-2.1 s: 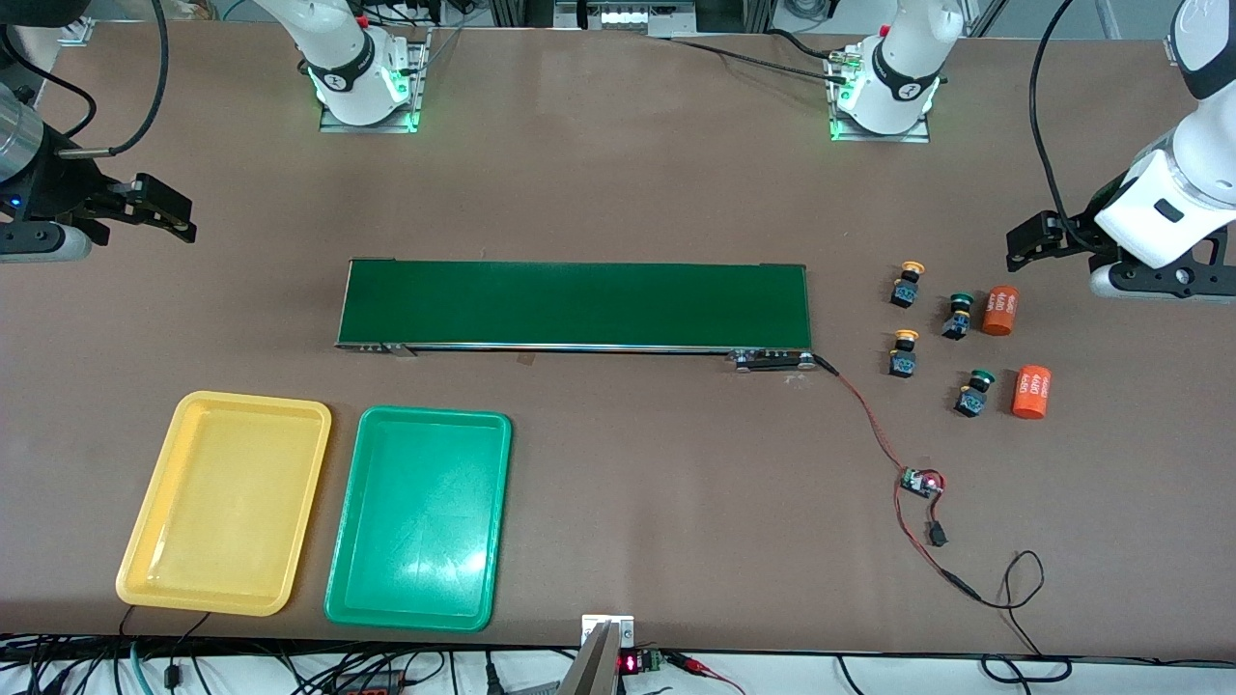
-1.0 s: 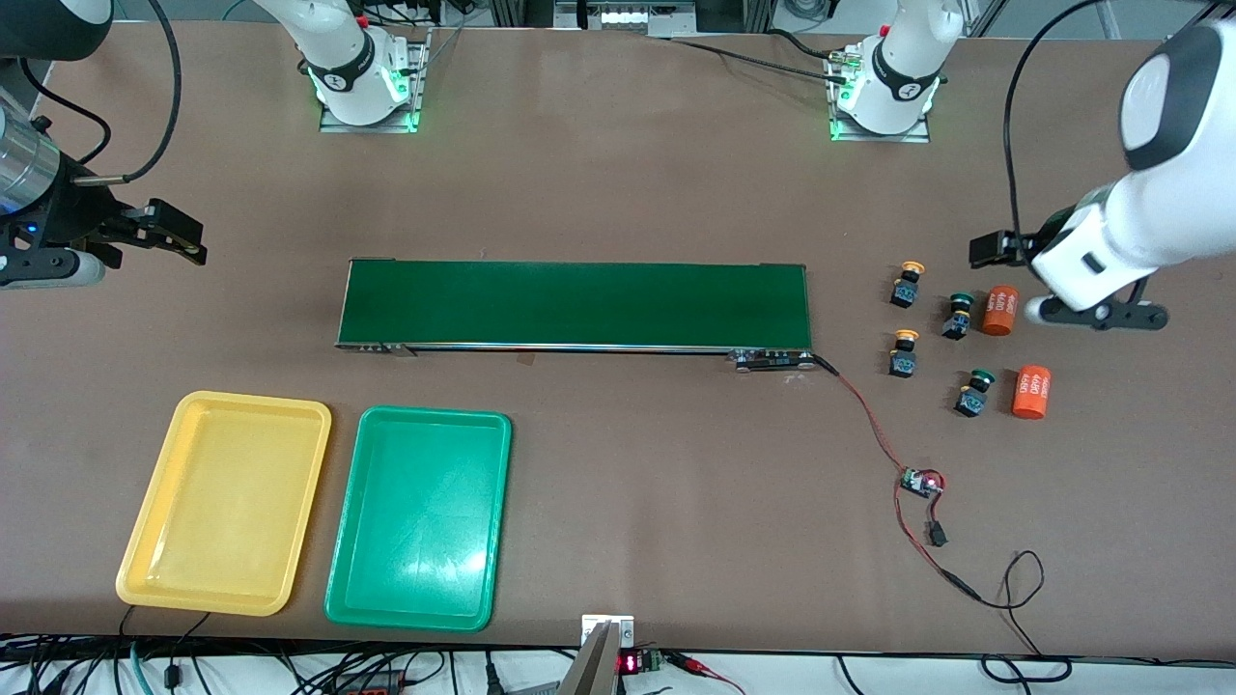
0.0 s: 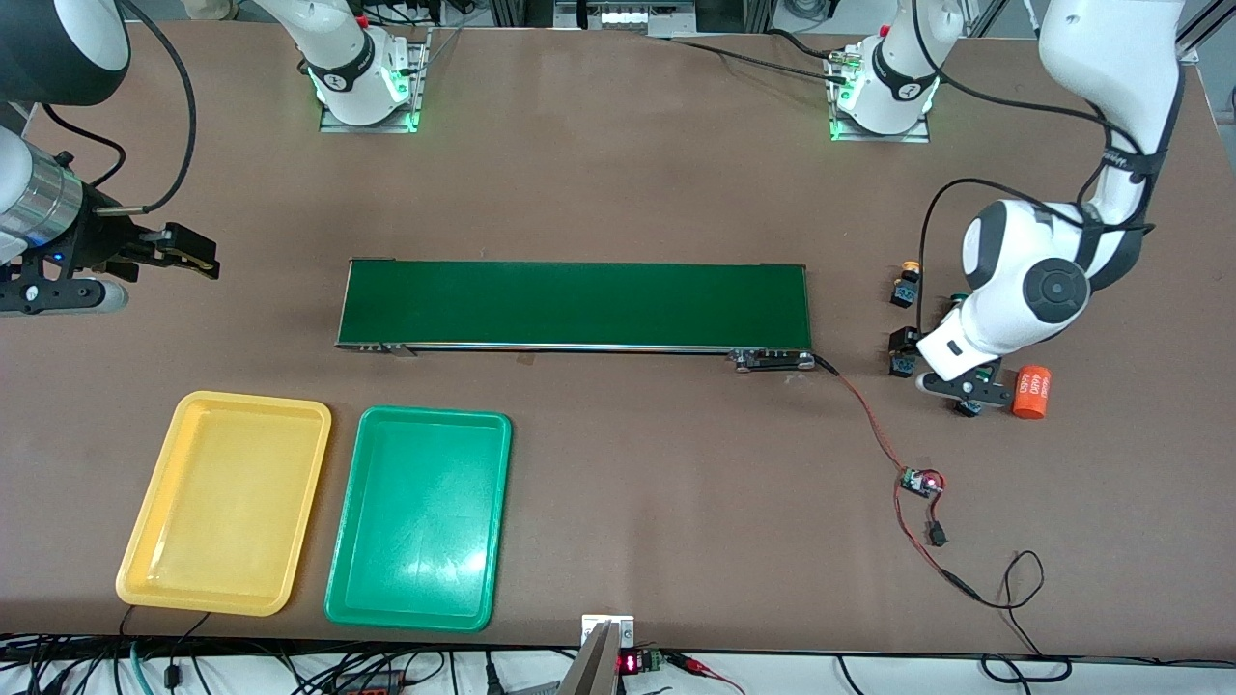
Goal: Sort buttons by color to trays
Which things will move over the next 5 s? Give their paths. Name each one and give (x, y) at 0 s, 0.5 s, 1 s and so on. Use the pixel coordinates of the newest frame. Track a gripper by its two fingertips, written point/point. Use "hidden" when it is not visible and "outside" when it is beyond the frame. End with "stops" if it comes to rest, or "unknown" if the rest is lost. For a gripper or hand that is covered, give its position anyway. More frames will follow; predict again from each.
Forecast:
yellow push button: (904, 353) (904, 353) (898, 344) hidden hidden (740, 305) (729, 305) (716, 305) (703, 305) (692, 305) (680, 304)
robot's left gripper: (898, 353)/(950, 363) (889, 359)/(928, 369) (885, 352)/(906, 358) (809, 320)/(832, 327) (739, 312)/(765, 316) (782, 318)/(837, 321) (867, 325)/(926, 334) (912, 319)/(968, 332) (879, 273)/(927, 287) (882, 281)/(905, 290) (867, 299)/(889, 307)

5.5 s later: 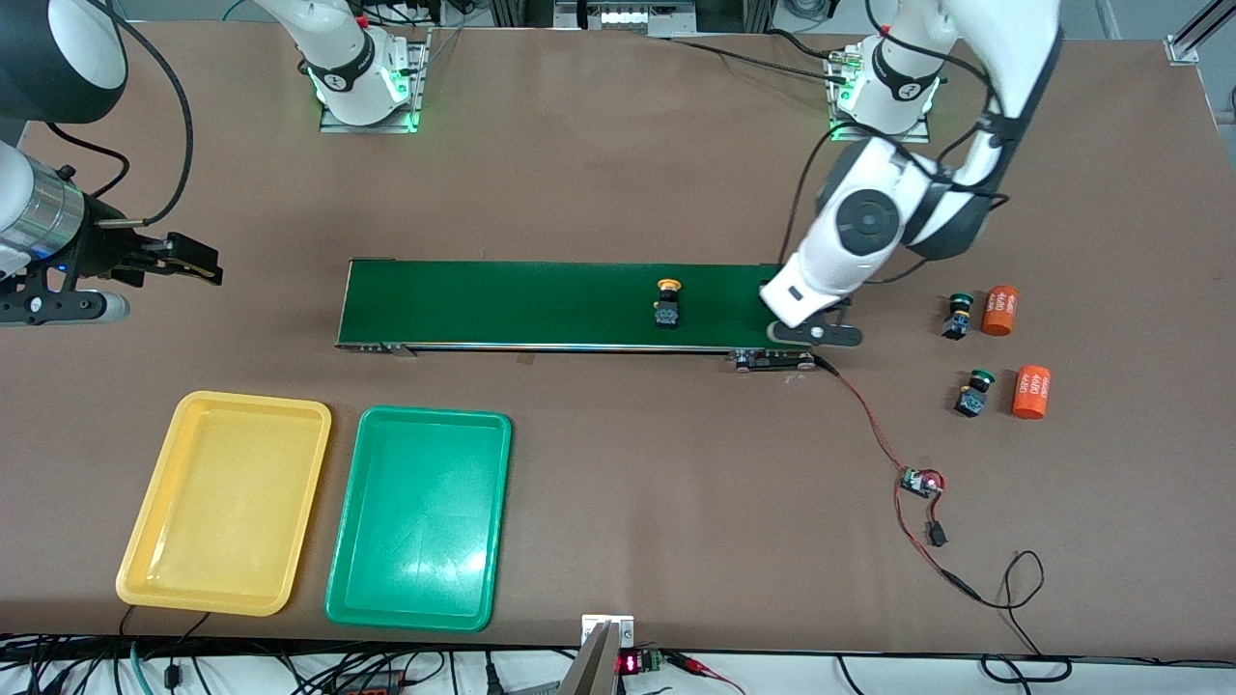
yellow push button: (668, 303) (657, 303) (645, 303) (634, 303) (622, 303) (612, 303) (600, 303) (589, 303) (578, 302) (567, 301) (555, 301)
yellow push button: hidden hidden hidden hidden (728, 301) (718, 301) (706, 301) (695, 301) (685, 301) (674, 301) (662, 301)
green push button: (975, 394) (975, 394) (975, 394) (975, 394) (975, 394) hidden hidden hidden hidden (838, 332) (772, 308)
robot's left gripper: (777, 308)/(800, 310) (749, 310)/(771, 307) (734, 312)/(784, 306) (817, 324)/(876, 330) (923, 372)/(983, 390) (947, 392)/(1000, 415) (942, 389)/(991, 410) (951, 396)/(974, 406) (910, 373)/(933, 383) (809, 341)/(833, 343) (763, 316)/(786, 314)
robot's right gripper: (144, 280)/(216, 278) (151, 282)/(221, 280) (150, 285)/(220, 283) (145, 292)/(215, 290) (144, 292)/(214, 291) (144, 294)/(214, 293) (155, 296)/(223, 295) (158, 298)/(225, 296) (158, 298)/(225, 296) (173, 293)/(239, 291) (235, 288)/(296, 290)

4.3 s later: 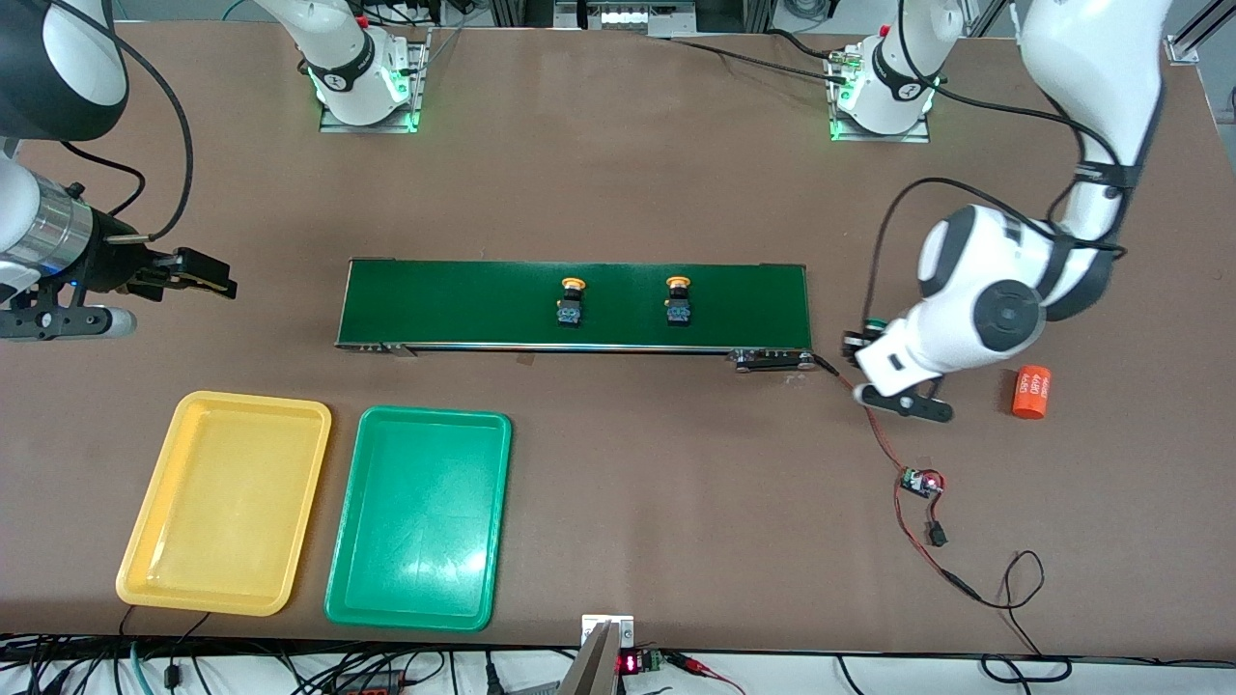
yellow push button: (572, 301) (558, 301) (548, 301) (536, 301) (525, 301) (514, 301) (503, 301) (491, 301) (478, 303) (454, 316) (429, 330)
yellow push button: (678, 301) (666, 301) (654, 301) (643, 301) (631, 301) (620, 301) (609, 301) (599, 300) (588, 299) (577, 299) (566, 299)
green push button: (869, 344) (776, 309) (767, 308) (758, 307) (747, 307) (736, 307) (725, 307) (715, 307) (704, 305) (693, 305) (682, 305)
green push button: hidden (958, 317) (958, 317) hidden hidden hidden (958, 317) (958, 317) (956, 317) (889, 313) (816, 309)
robot's left gripper: (848, 355)/(872, 360) (766, 317)/(790, 316) (756, 321)/(780, 319) (764, 329)/(817, 324) (919, 336)/(977, 346) (941, 311)/(991, 330) (938, 317)/(987, 333) (931, 316)/(973, 330) (940, 322)/(957, 328) (882, 326)/(901, 331) (780, 316)/(799, 316)
robot's right gripper: (164, 294)/(231, 292) (202, 299)/(265, 297) (324, 266)/(384, 271) (412, 258)/(468, 260) (427, 263)/(482, 263) (437, 272)/(490, 272) (440, 288)/(493, 285) (443, 292)/(496, 288) (450, 299)/(502, 295) (440, 314)/(476, 311) (440, 326)/(463, 325)

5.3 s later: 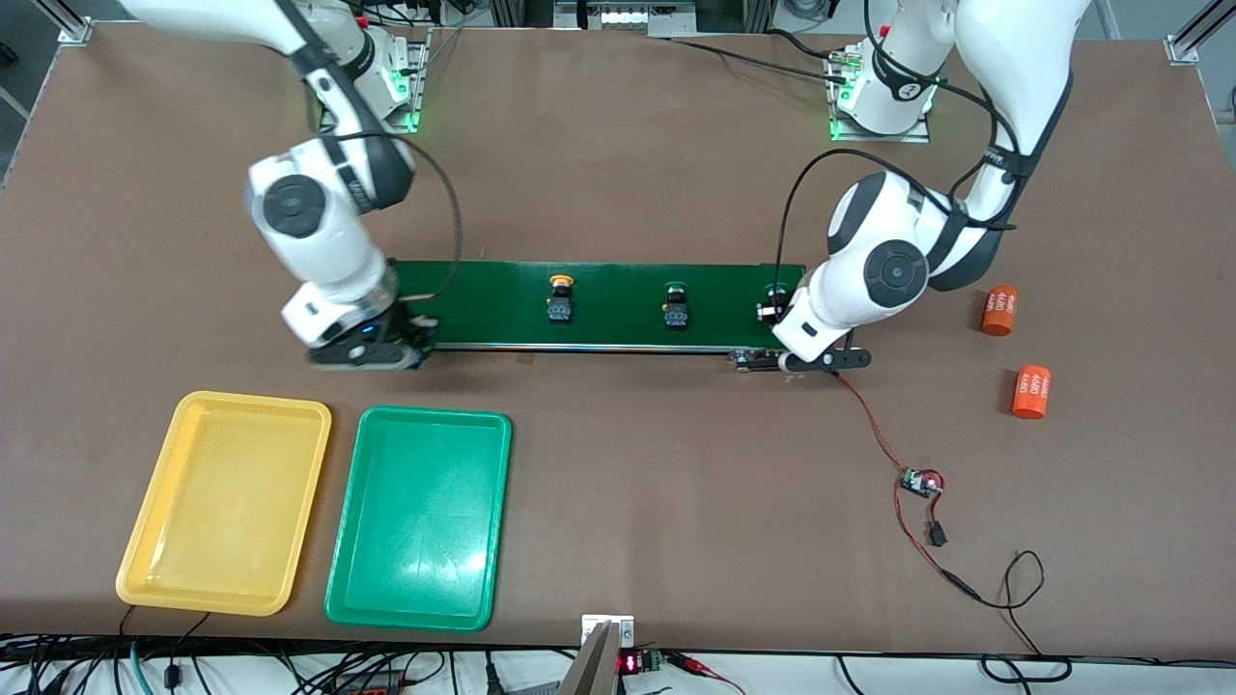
yellow push button: (415, 338) (339, 393) (274, 445) (230, 483) stops
yellow push button: (560, 299) (548, 299) (536, 299) (525, 299) (512, 299) (500, 299) (488, 299) (476, 299) (439, 320) (396, 346) (353, 372)
green push button: (676, 305) (664, 305) (652, 305) (640, 305) (627, 305) (615, 305) (603, 305) (592, 305) (580, 305) (568, 305) (555, 305)
green push button: (776, 307) (762, 307) (749, 307) (736, 307) (724, 307) (711, 307) (698, 307) (686, 307) (674, 307) (662, 307) (650, 307)
orange cylinder: (1031, 392) (1031, 392) (1031, 392) (1031, 392) (1031, 392) (1031, 392) (1029, 392) (994, 374) hidden hidden hidden
robot's left gripper: (767, 318)/(785, 317) (749, 316)/(776, 314) (765, 318)/(819, 314) (903, 342)/(960, 353) (1000, 384)/(1058, 407) (1014, 385)/(1070, 407) (1010, 382)/(1046, 395) (986, 369)/(1013, 381) (861, 337)/(890, 340) (770, 299)/(797, 309) (772, 295)/(785, 319)
robot's right gripper: (393, 358)/(418, 358) (245, 423)/(272, 423) (207, 485)/(233, 483) (210, 494)/(245, 491) (203, 469)/(260, 468) (308, 353)/(367, 355) (421, 308)/(475, 308) (442, 291)/(493, 289) (437, 291)/(486, 288) (438, 302)/(460, 301) (377, 353)/(400, 353)

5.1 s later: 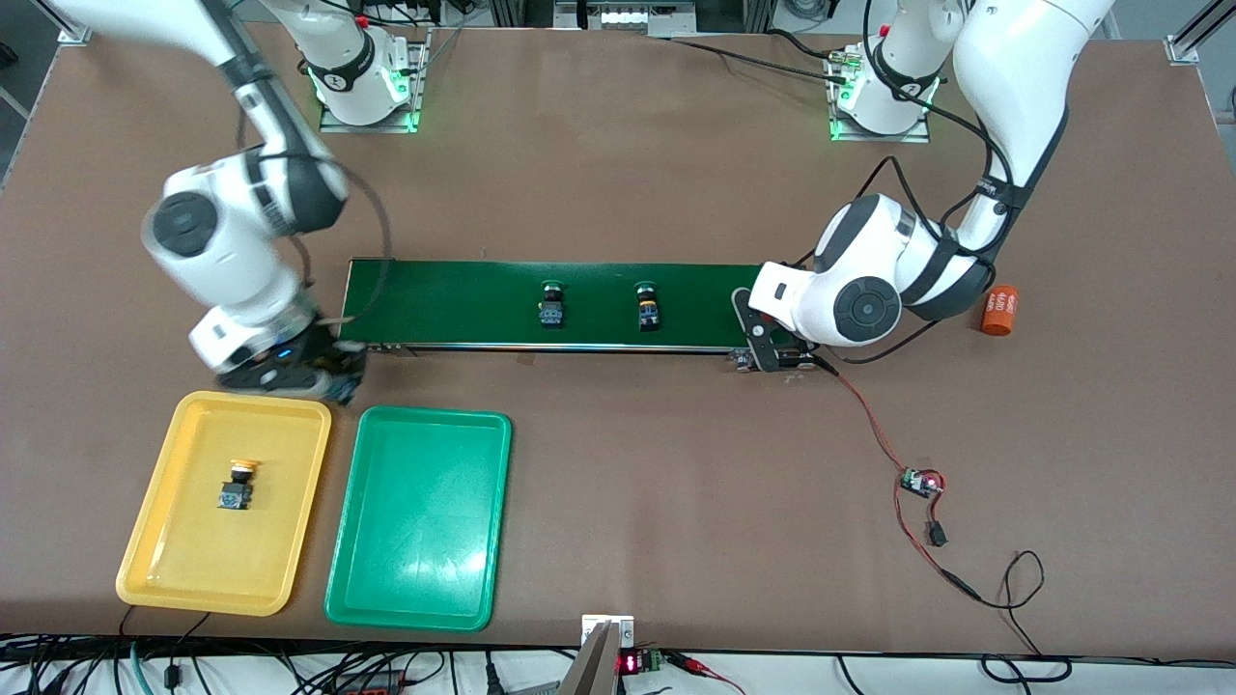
yellow push button: (342, 378) (311, 421) (280, 463) (267, 483) stops
green push button: (552, 305) (540, 304) (527, 303) (515, 303) (504, 303) (493, 303) (481, 303) (471, 302) (462, 304) (431, 353) (400, 433)
green push button: (647, 307) (634, 306) (622, 305) (610, 305) (599, 305) (587, 305) (576, 305) (564, 305) (554, 305) (542, 305) (533, 305)
orange cylinder: hidden hidden (732, 297) (726, 298) (716, 301) (705, 303) (694, 303) (682, 303) (671, 303) (660, 303) (650, 303)
orange cylinder: (998, 309) (998, 309) (998, 309) (998, 309) (998, 309) (998, 309) (998, 309) (998, 309) (991, 309) (970, 311) hidden
robot's left gripper: (771, 294)/(781, 320) (747, 285)/(758, 325) (769, 273)/(785, 325) (862, 294)/(908, 335) (964, 312)/(1021, 337) (986, 302)/(1040, 318) (978, 300)/(1026, 316) (973, 297)/(1018, 315) (976, 302)/(1004, 313) (958, 303)/(980, 316) (876, 310)/(891, 333)
robot's right gripper: (332, 381)/(356, 380) (270, 460)/(293, 458) (261, 479)/(285, 476) (244, 483)/(287, 478) (284, 431)/(339, 430) (392, 328)/(446, 333) (425, 311)/(477, 314) (436, 304)/(486, 306) (454, 309)/(476, 309) (418, 354)/(443, 354) (354, 451)/(379, 450)

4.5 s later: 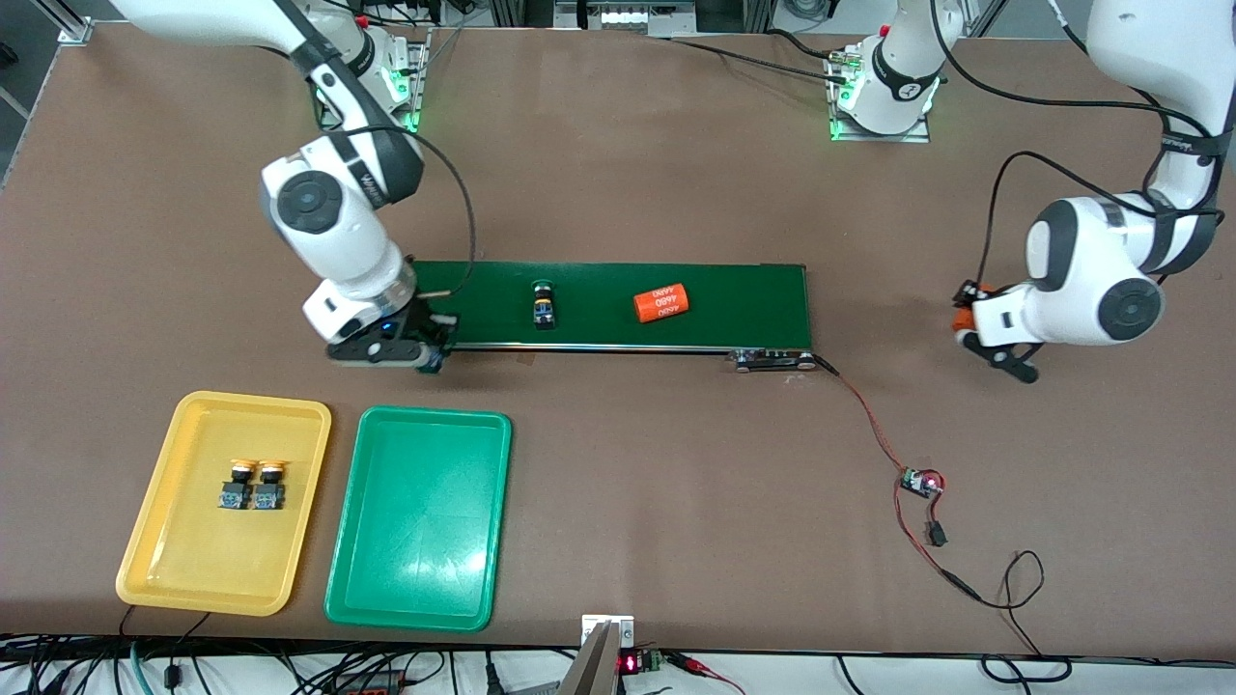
green push button: (433, 349) (401, 430) (390, 481) (402, 488) (409, 490) (409, 490) (409, 490) (409, 490) (409, 490) (409, 490) hidden
green push button: (543, 305) (533, 305) (523, 305) (512, 305) (502, 304) (492, 303) (481, 303) (472, 303) (464, 303) (460, 315) (461, 380)
orange cylinder: (661, 303) (651, 303) (641, 303) (630, 303) (620, 303) (609, 302) (599, 301) (587, 301) (576, 301) (566, 301) (555, 301)
orange cylinder: (970, 311) hidden hidden (773, 303) (753, 298) (736, 291) (725, 291) (715, 293) (705, 293) (695, 291) (684, 291)
robot's left gripper: (961, 302)/(983, 315) (879, 310)/(895, 333) (798, 289)/(806, 315) (765, 289)/(771, 315) (771, 279)/(784, 330) (845, 264)/(878, 315) (928, 287)/(991, 309) (1031, 241)/(1105, 241) (1018, 233)/(1096, 235) stops
robot's right gripper: (421, 351)/(446, 351) (353, 447)/(379, 447) (390, 485)/(412, 485) (385, 488)/(417, 488) (377, 470)/(428, 468) (395, 369)/(451, 367) (419, 331)/(472, 330) (427, 324)/(480, 322) (442, 317)/(483, 314) (450, 329)/(469, 328) (412, 432)/(433, 430)

